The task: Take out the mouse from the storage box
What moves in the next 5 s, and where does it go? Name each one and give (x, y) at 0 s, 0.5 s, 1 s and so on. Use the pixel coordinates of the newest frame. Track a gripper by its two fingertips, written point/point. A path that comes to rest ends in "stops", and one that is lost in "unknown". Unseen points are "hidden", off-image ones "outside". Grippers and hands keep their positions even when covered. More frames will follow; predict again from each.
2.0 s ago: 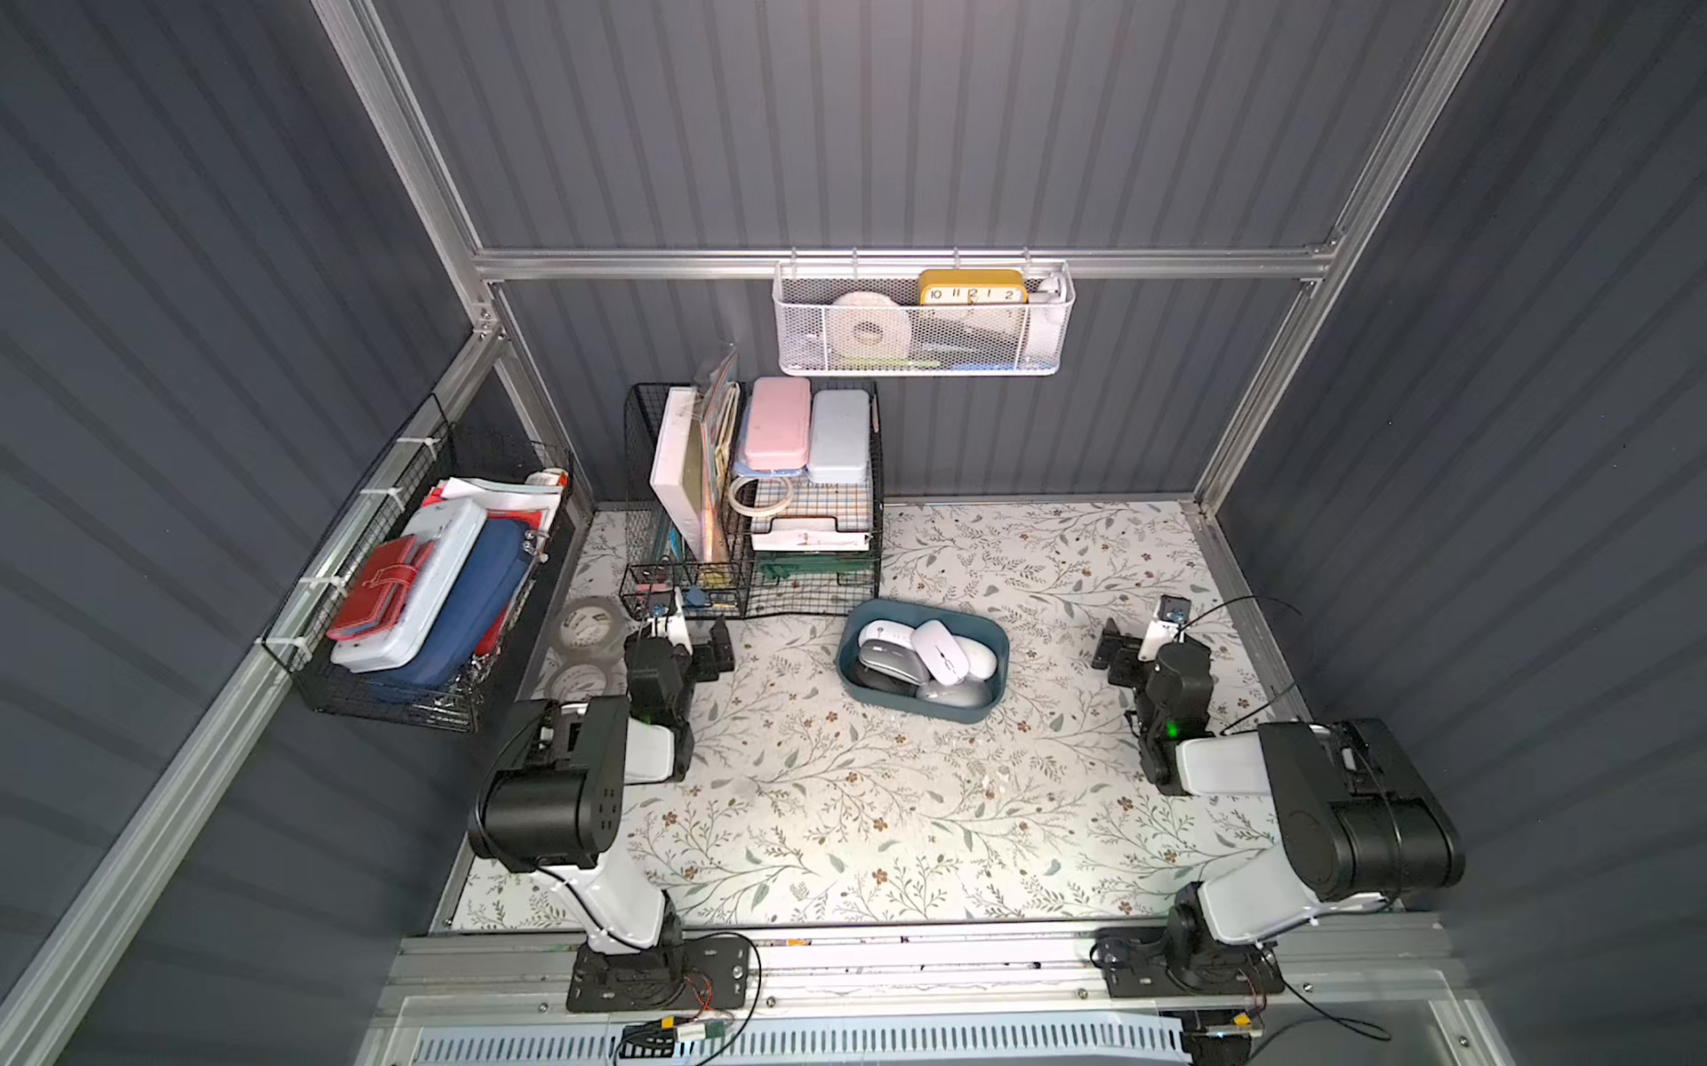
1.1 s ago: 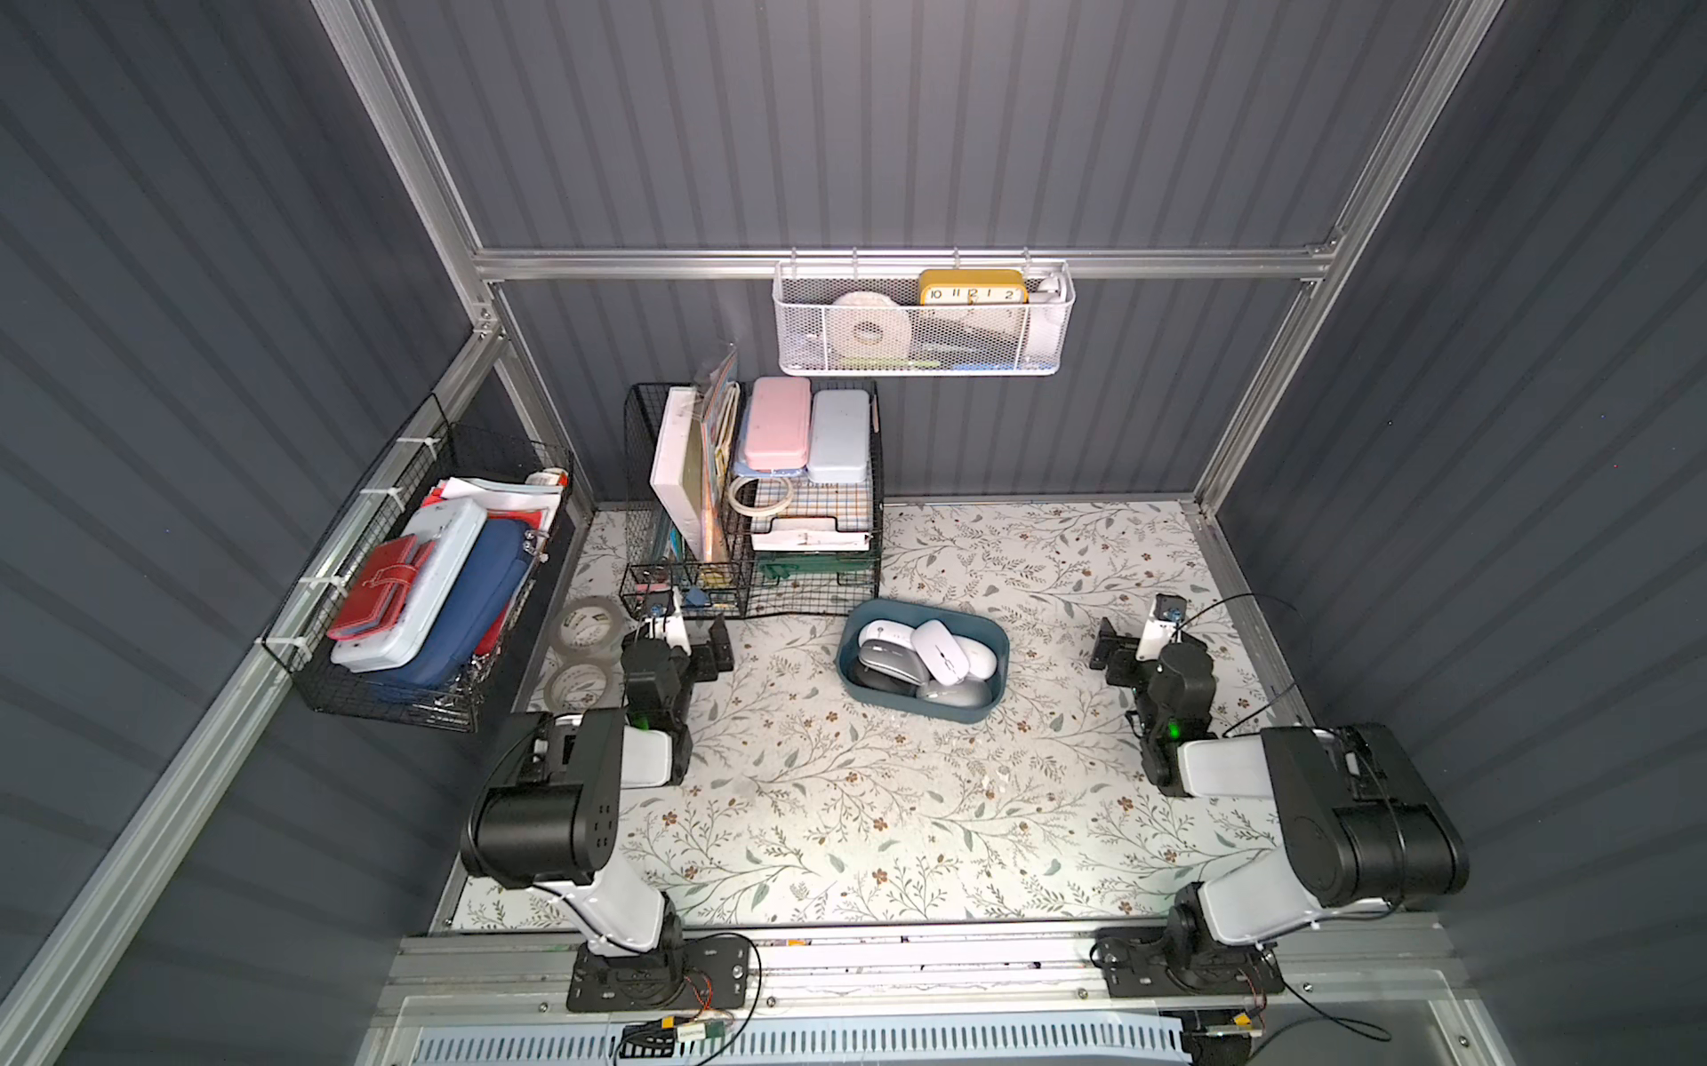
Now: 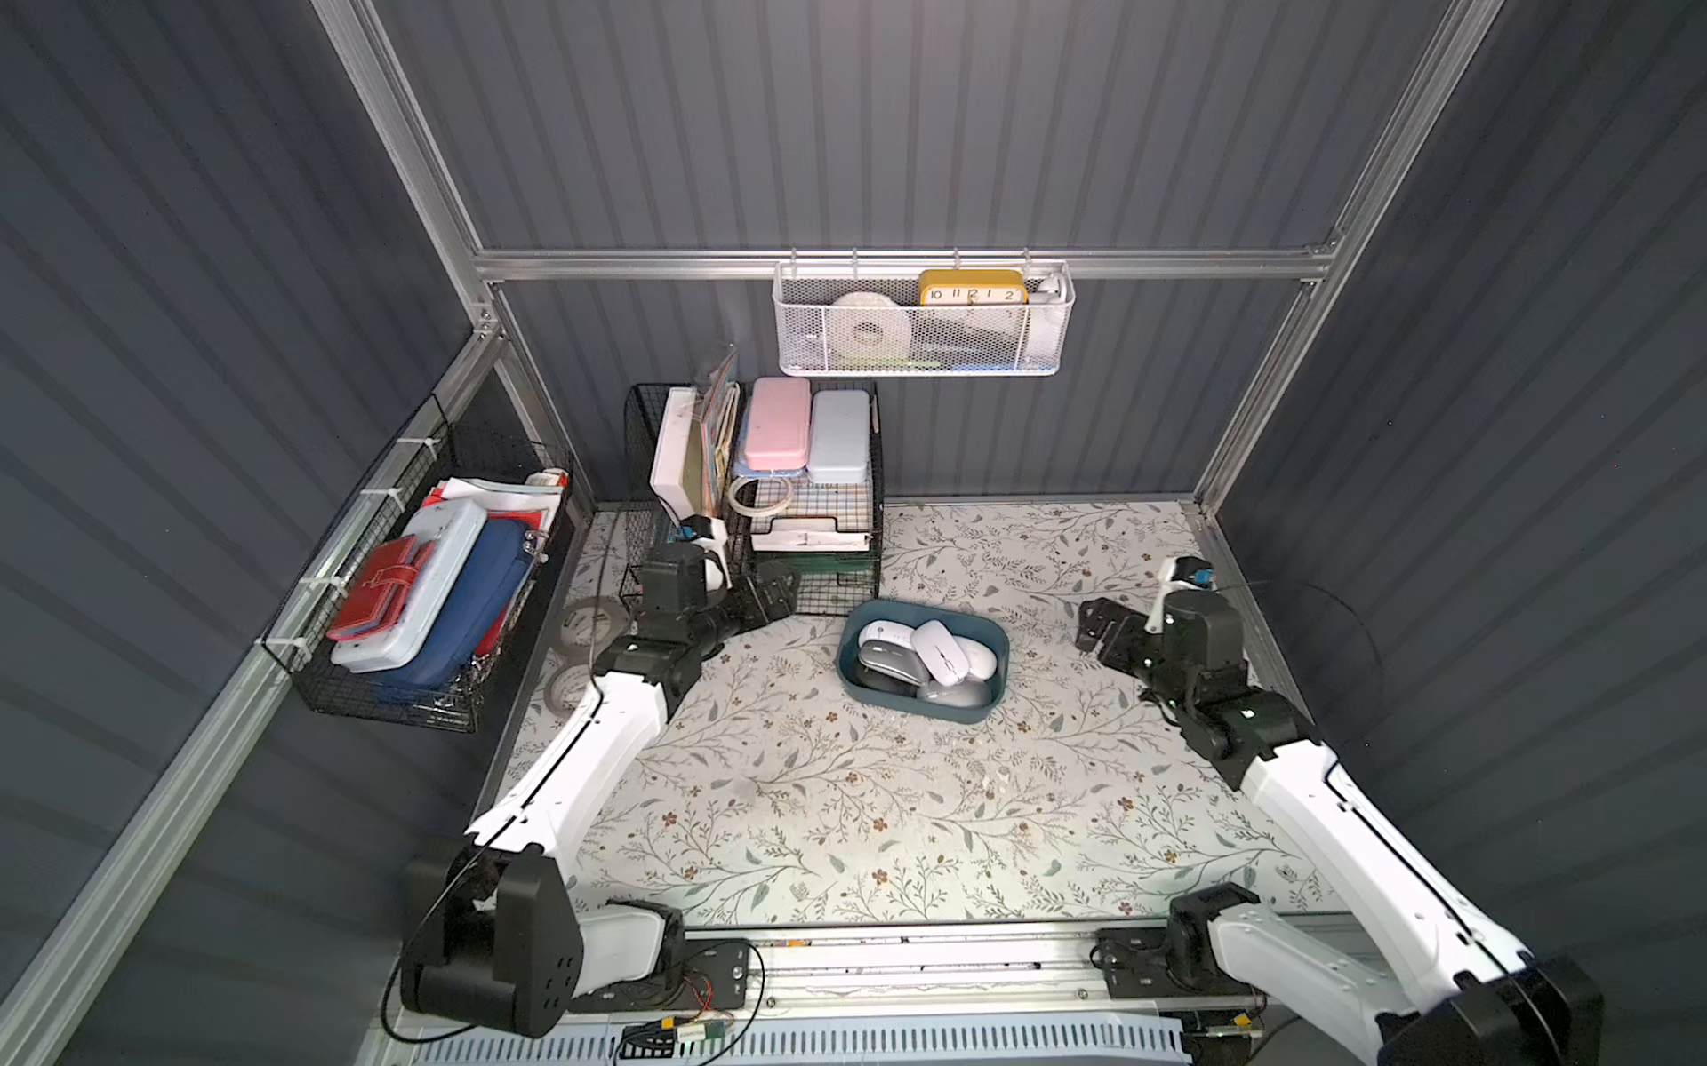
teal storage box: (923, 658) (923, 658) (936, 658) (948, 661) (967, 664) (980, 666) stops
flat white mouse: (939, 650) (939, 650) (950, 653) (964, 653) (982, 660) (992, 665) (992, 667) (992, 669) (988, 669) (965, 687) (930, 723)
silver mouse: (893, 661) (893, 661) (907, 664) (919, 664) (936, 667) (948, 670) (950, 672) (950, 672) (950, 672) hidden hidden
black mouse: (886, 680) (886, 680) (899, 680) (911, 683) (930, 687) (942, 690) (942, 690) (942, 690) (942, 690) hidden hidden
white mouse with dark wheel: (888, 637) (893, 637) (912, 637) (929, 640) (942, 645) (949, 647) (947, 645) (947, 645) (947, 645) hidden hidden
rounded white mouse: (968, 658) (968, 658) (976, 658) (988, 659) (1006, 665) (1017, 669) (1019, 669) (1019, 669) (1019, 669) hidden hidden
grey mouse: (952, 690) (952, 690) (965, 690) (975, 693) (996, 696) (1009, 698) (1011, 698) (1011, 698) (1011, 698) hidden hidden
robot's left gripper: (741, 594)/(795, 575) (827, 647)/(877, 635) (859, 659)/(905, 650) (876, 637)/(918, 628) (901, 648)/(942, 643) (890, 649)/(937, 645) (882, 661)/(931, 656) (880, 659)/(930, 653) (877, 659)/(928, 653) (864, 650)/(919, 643) (821, 653)/(881, 645)
robot's right gripper: (1081, 607)/(1141, 631) (982, 643)/(1037, 660) (959, 657)/(1012, 671) (958, 682)/(1013, 694) (976, 654)/(1034, 656) (979, 667)/(1033, 658) (970, 662)/(1023, 651) (973, 671)/(1023, 658) (975, 672)/(1013, 660) (970, 657)/(1010, 647) (915, 739)/(954, 721)

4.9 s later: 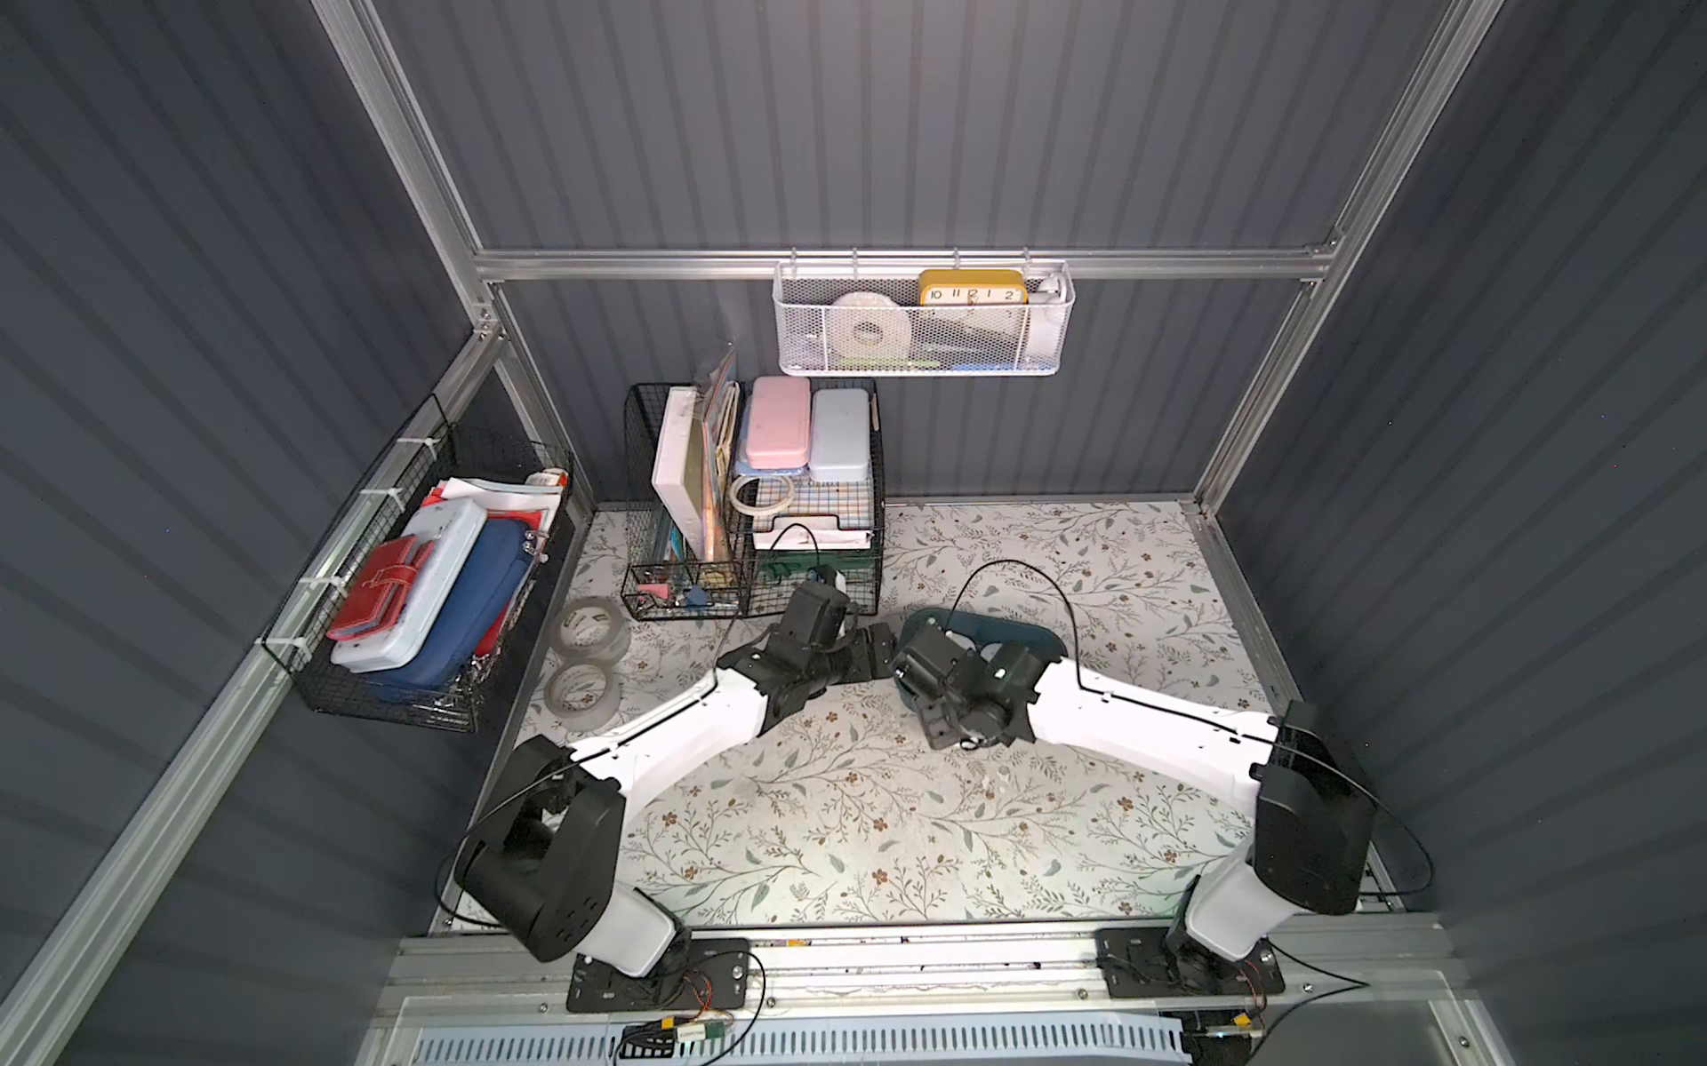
flat white mouse: (939, 709) (904, 761) (899, 776) stops
robot's left gripper: (834, 651)/(893, 644) (782, 662)/(841, 644) (777, 664)/(835, 644) (785, 660)/(843, 643) (790, 661)/(847, 645) (792, 665)/(849, 649) (822, 674)/(877, 661) stops
robot's right gripper: (932, 716)/(972, 700) (890, 776)/(928, 759) (875, 788)/(923, 770) (884, 740)/(942, 719) (932, 686)/(988, 667) (924, 689)/(975, 664) (919, 660)/(970, 640) (928, 668)/(980, 647) (934, 664)/(976, 645) stops

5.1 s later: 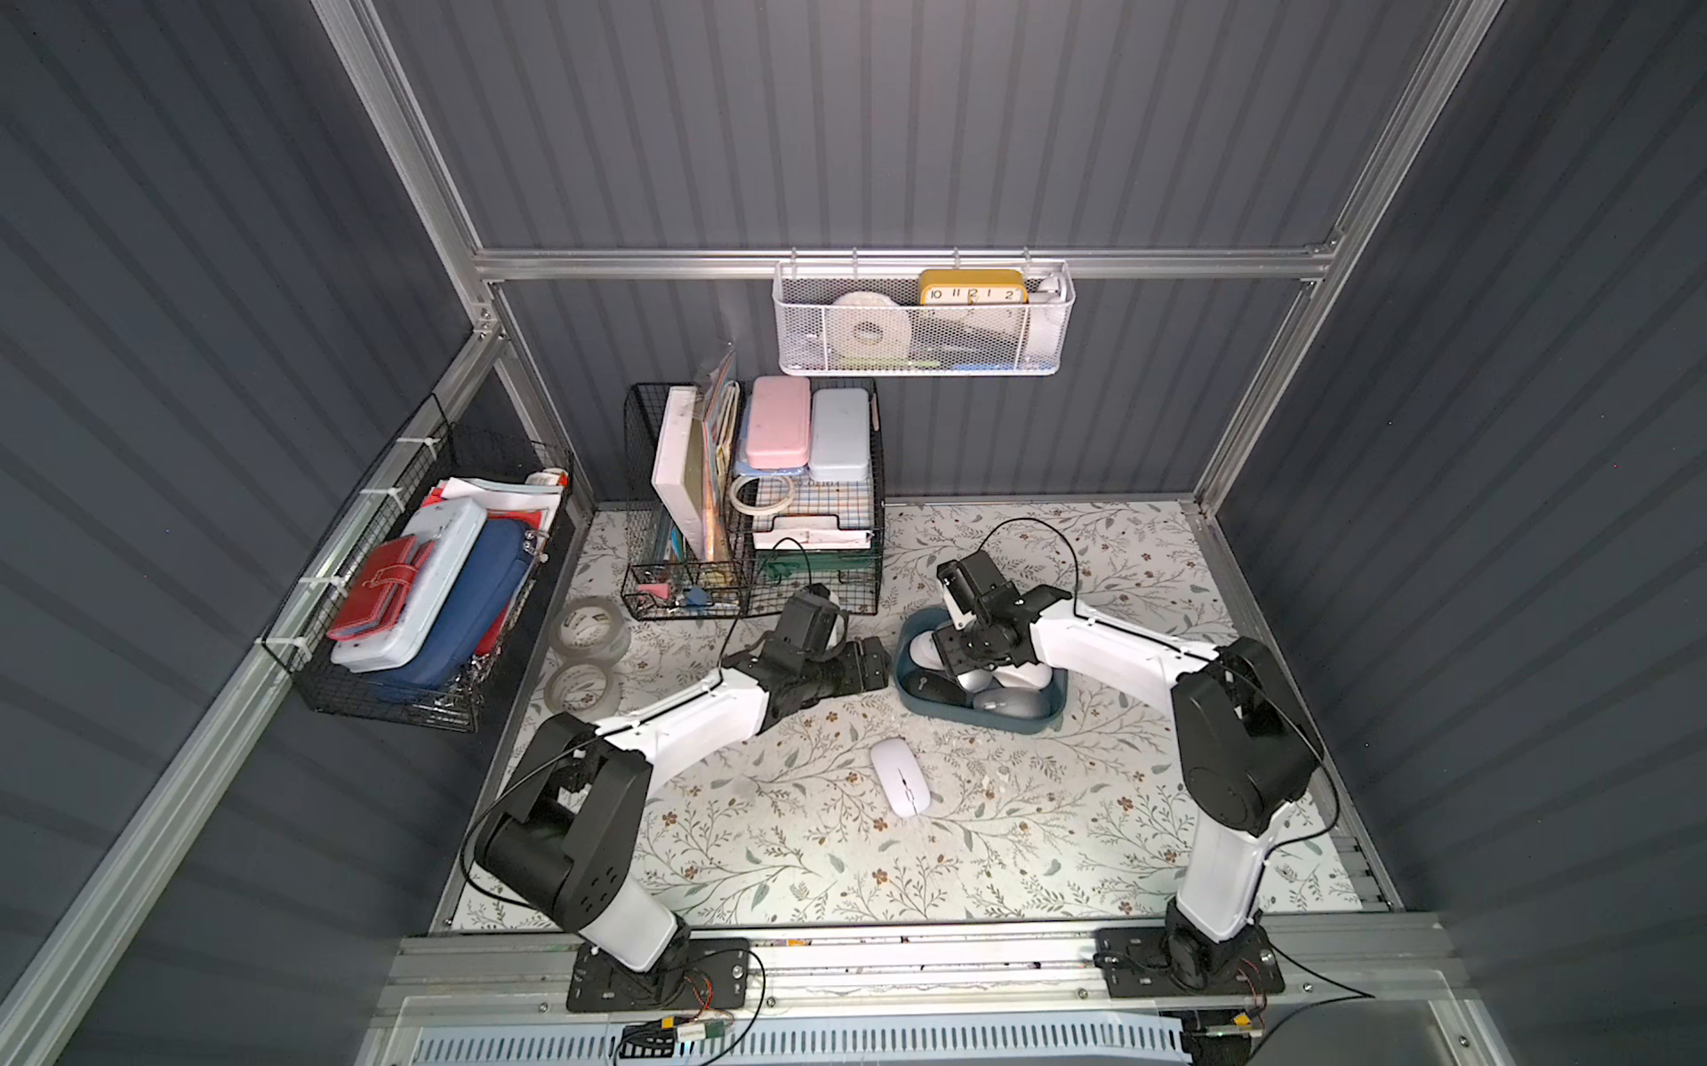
silver mouse: (971, 669) (976, 666) (963, 751) (958, 785) stops
robot's left gripper: (833, 674)/(888, 663) (830, 676)/(886, 665) (825, 670)/(882, 658) (820, 671)/(877, 660) (819, 674)/(876, 662) (859, 693)/(915, 688) (883, 690)/(932, 684) (901, 671)/(943, 665) (912, 633)/(940, 629) (933, 600)/(963, 597) (903, 613)/(945, 610)
robot's right gripper: (942, 655)/(976, 642) (950, 658)/(986, 645) (931, 757)/(968, 738) (937, 791)/(973, 771) (932, 785)/(979, 760) (983, 697)/(1036, 687) (970, 670)/(1019, 662) (970, 659)/(1018, 651) (976, 654)/(1025, 647) (975, 653)/(1022, 647) (969, 647)/(1014, 637)

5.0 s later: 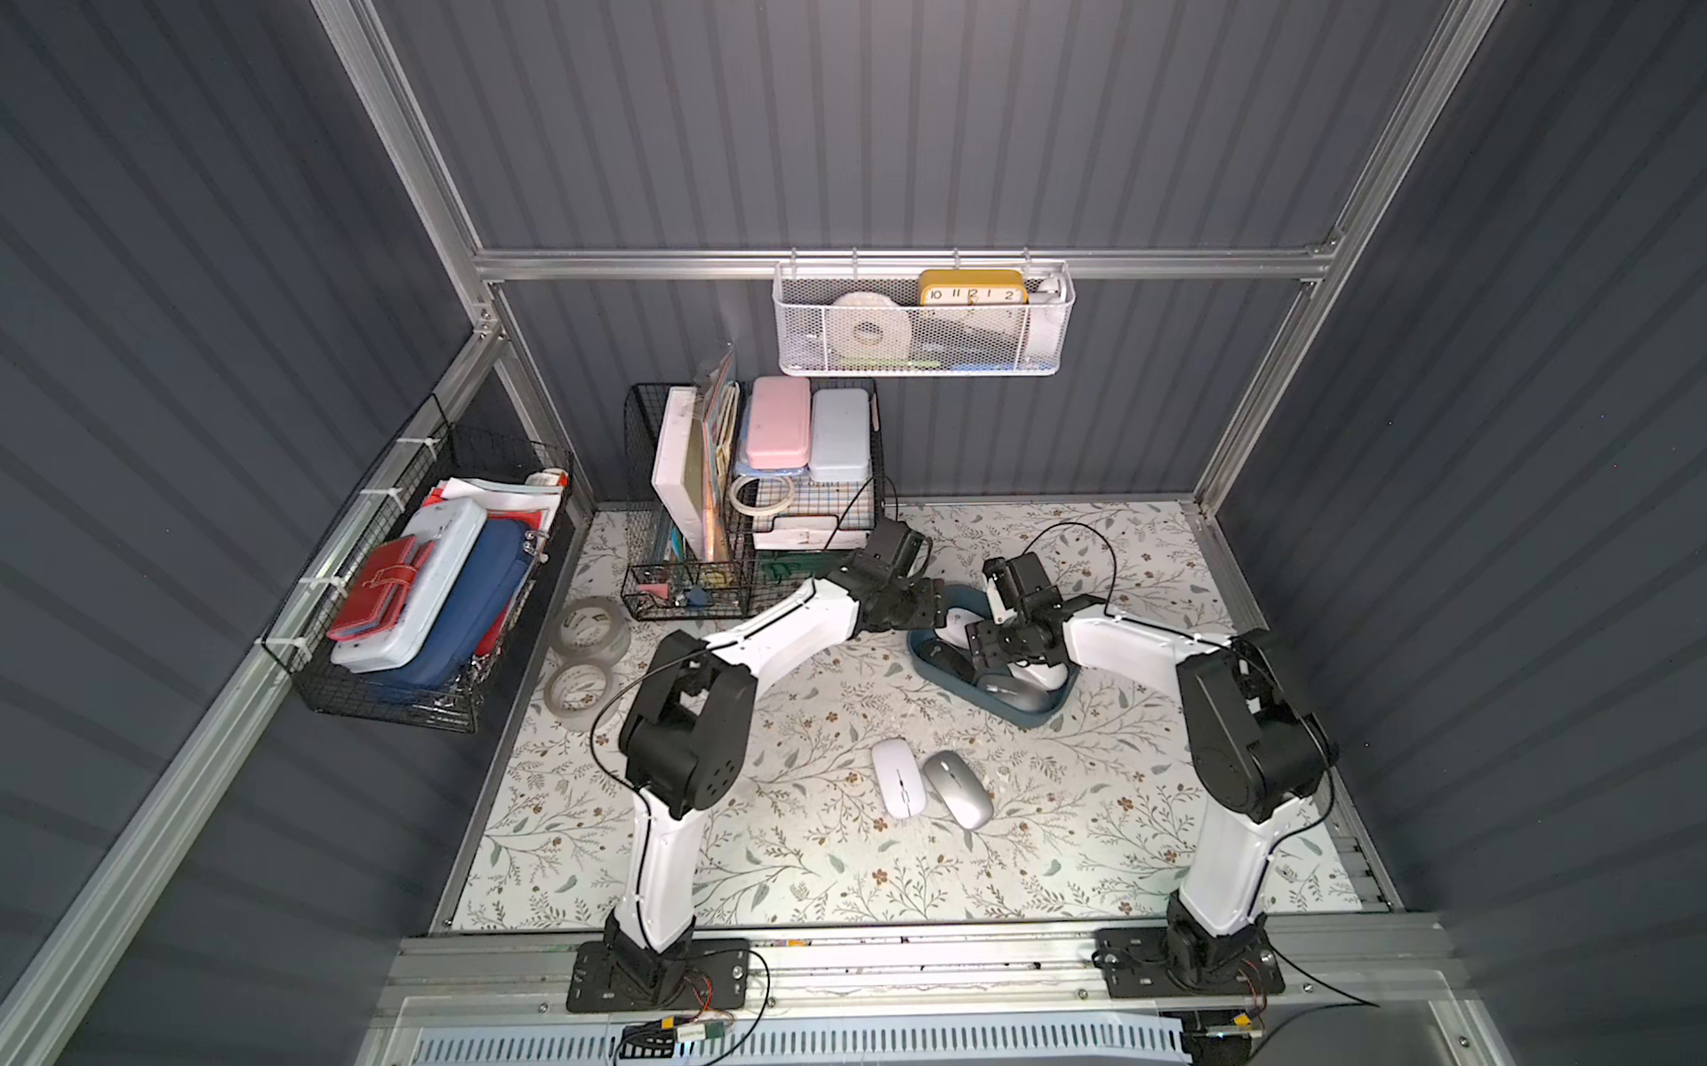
teal storage box: (992, 656) (996, 650) (999, 644) (997, 645) (993, 649) (990, 653) (991, 652) (992, 650) (1010, 635) stops
black mouse: (950, 664) (952, 659) (954, 655) (953, 657) (950, 664) (947, 669) (949, 668) (952, 666) (966, 637) stops
white mouse with dark wheel: (963, 629) (963, 624) (963, 620) (960, 622) (956, 629) (952, 634) (953, 633) (955, 632) (975, 609) (990, 599) (988, 603)
robot's left gripper: (903, 613)/(945, 610) (881, 659)/(923, 652) (893, 656)/(931, 648) (893, 643)/(932, 633) (884, 642)/(924, 632) (885, 642)/(923, 633) (880, 662)/(915, 653) (920, 685)/(952, 674) (941, 653)/(965, 644) (937, 616)/(955, 609) (929, 635)/(950, 628)
robot's right gripper: (969, 647)/(1014, 637) (955, 632)/(1001, 617) (954, 632)/(998, 617) (955, 636)/(994, 621) (951, 647)/(991, 631) (968, 641)/(1011, 625) (951, 635)/(987, 610) (950, 636)/(985, 609) (966, 627)/(1003, 604) (989, 609)/(1027, 594) (946, 619)/(981, 603)

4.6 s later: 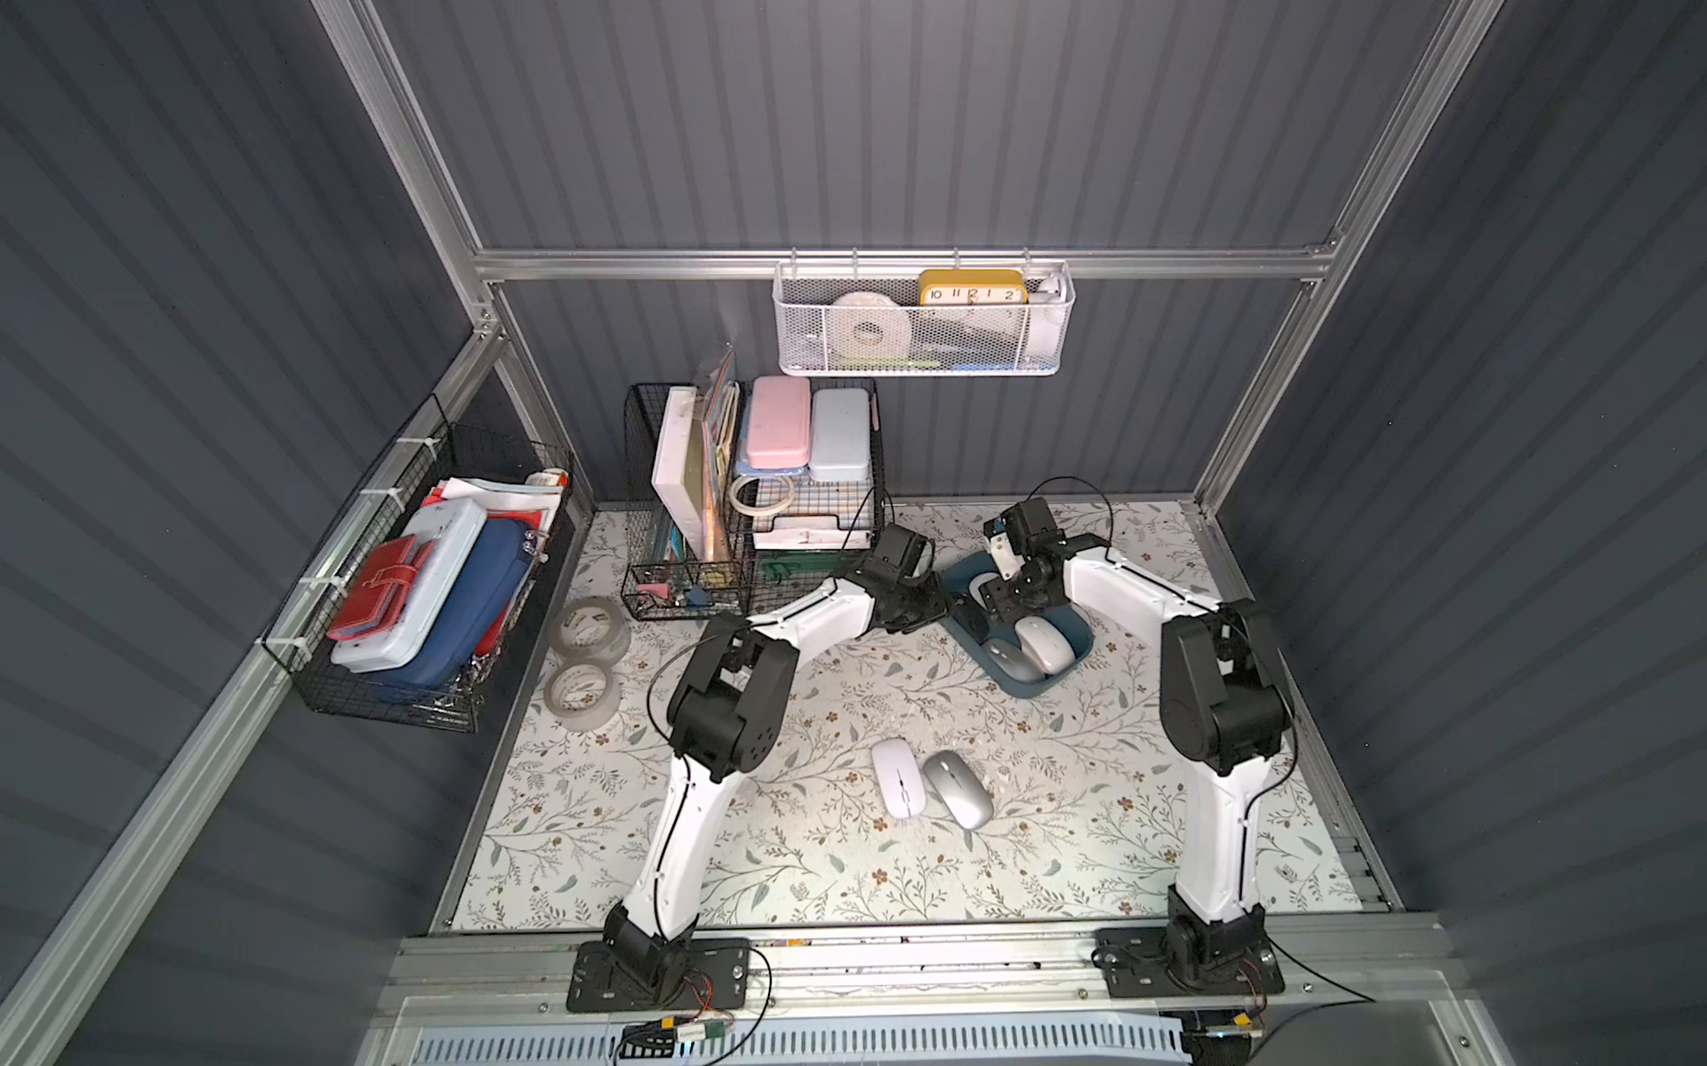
teal storage box: (1014, 624) (1008, 630) (1001, 635) (994, 641) (990, 645) (990, 645) (984, 649) (979, 653) (974, 664) stops
black mouse: (968, 618) (961, 626) (954, 633) (949, 637) (944, 640) stops
white mouse with dark wheel: (992, 597) (986, 604) (980, 611) (973, 614) (971, 618) (971, 618) hidden hidden hidden (974, 642) (975, 642)
rounded white mouse: (1043, 642) (1035, 645) (1028, 649) (1020, 654) (1016, 658) (1016, 658) (1014, 661) (1011, 664) (1008, 677) (992, 701) (995, 702)
grey mouse: (1011, 656) (1005, 662) (999, 668) (994, 675) (990, 680) (990, 680) (986, 682) (982, 685) (971, 696) (947, 709) (949, 710)
robot's left gripper: (936, 616)/(955, 608) (923, 639)/(946, 631) (908, 653)/(933, 645) (899, 654)/(925, 645) (897, 654)/(918, 647) (893, 655)/(915, 647) (884, 658)/(906, 650) stops
robot's right gripper: (987, 610)/(1024, 595) (940, 618)/(974, 602) (930, 622)/(960, 608) (922, 633)/(953, 622) (916, 640)/(949, 631) (915, 639)/(948, 630) (911, 640)/(943, 634) (917, 639)/(939, 635) (908, 654)/(947, 649) (907, 661)/(938, 658) (911, 670)/(928, 668)

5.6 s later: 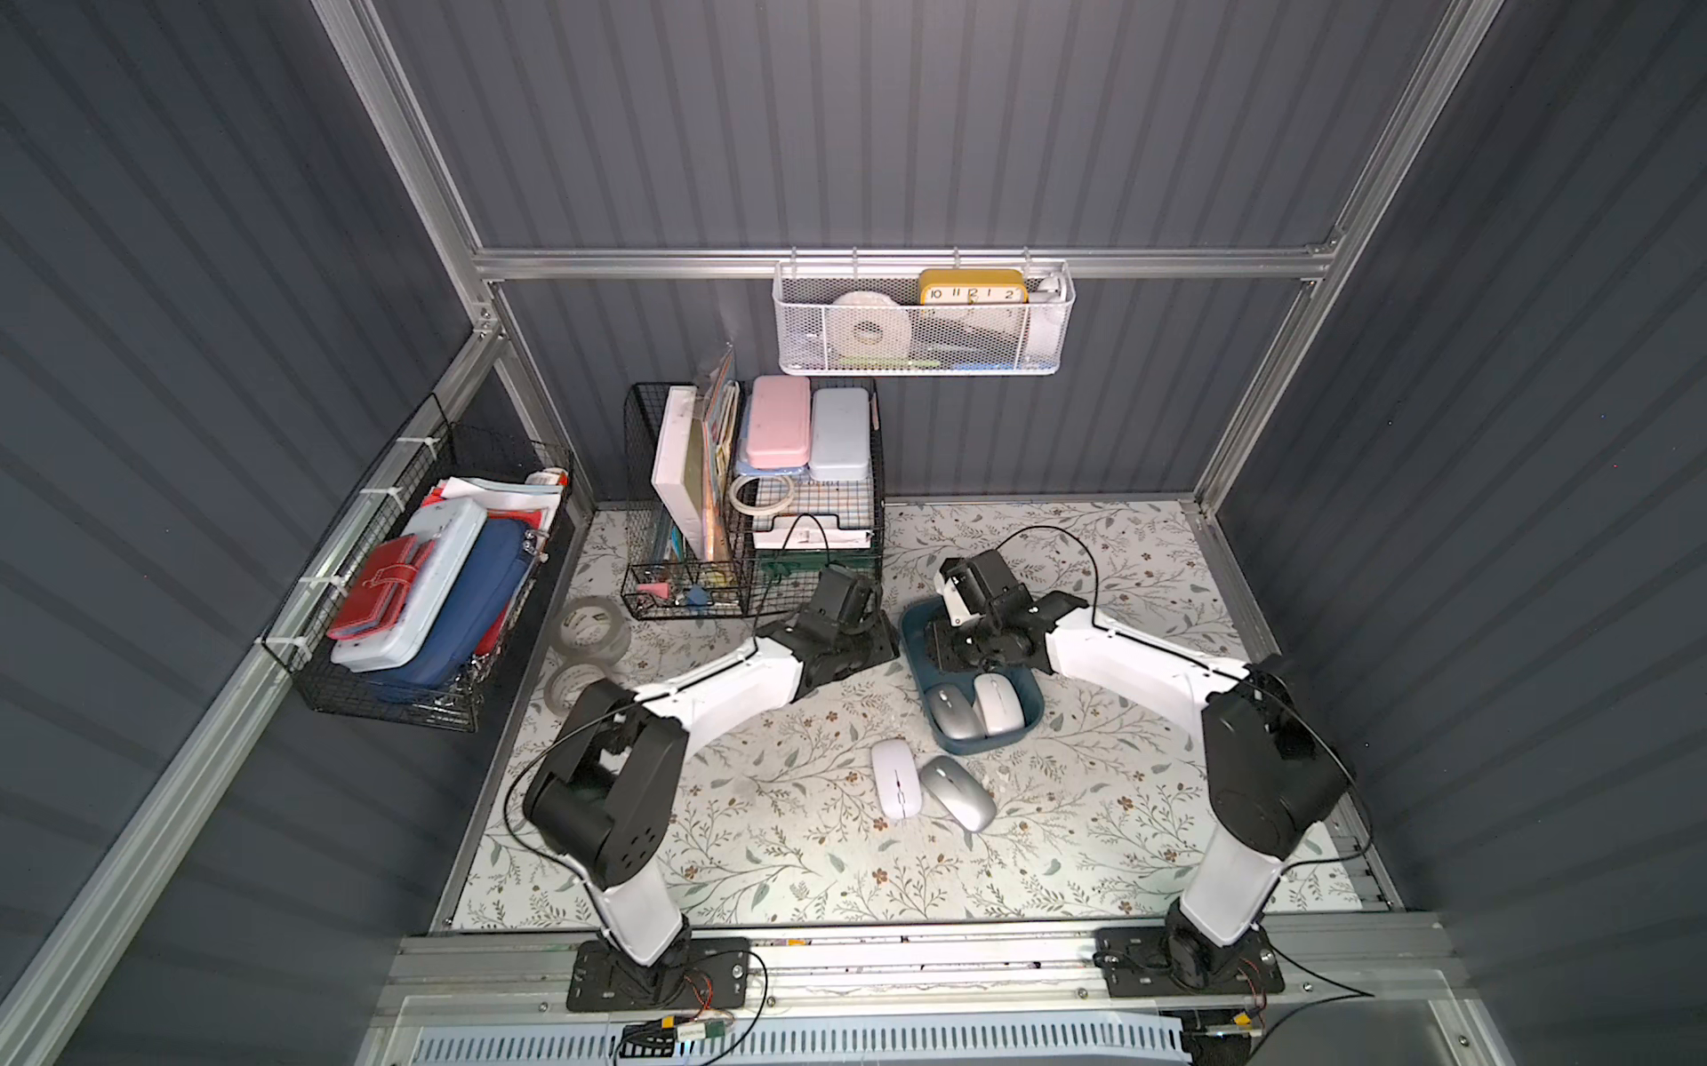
black mouse: (950, 648) (882, 679) (800, 704) (808, 706) (816, 709) stops
robot's left gripper: (869, 647)/(896, 637) (746, 661)/(788, 641) (675, 682)/(726, 651) (674, 684)/(731, 651) (694, 678)/(752, 650) (723, 667)/(783, 642) (886, 623)/(939, 612) (953, 654)/(997, 643) (953, 662)/(989, 651) (969, 656)/(996, 645) (976, 656)/(998, 647)
robot's right gripper: (923, 655)/(940, 654) (847, 691)/(864, 687) (780, 723)/(797, 719) (780, 730)/(800, 726) (802, 724)/(831, 719) (837, 692)/(877, 684) (1002, 646)/(1046, 654) (1025, 677)/(1065, 691) (1006, 668)/(1043, 683) (994, 675)/(1028, 689) (993, 677)/(1026, 692)

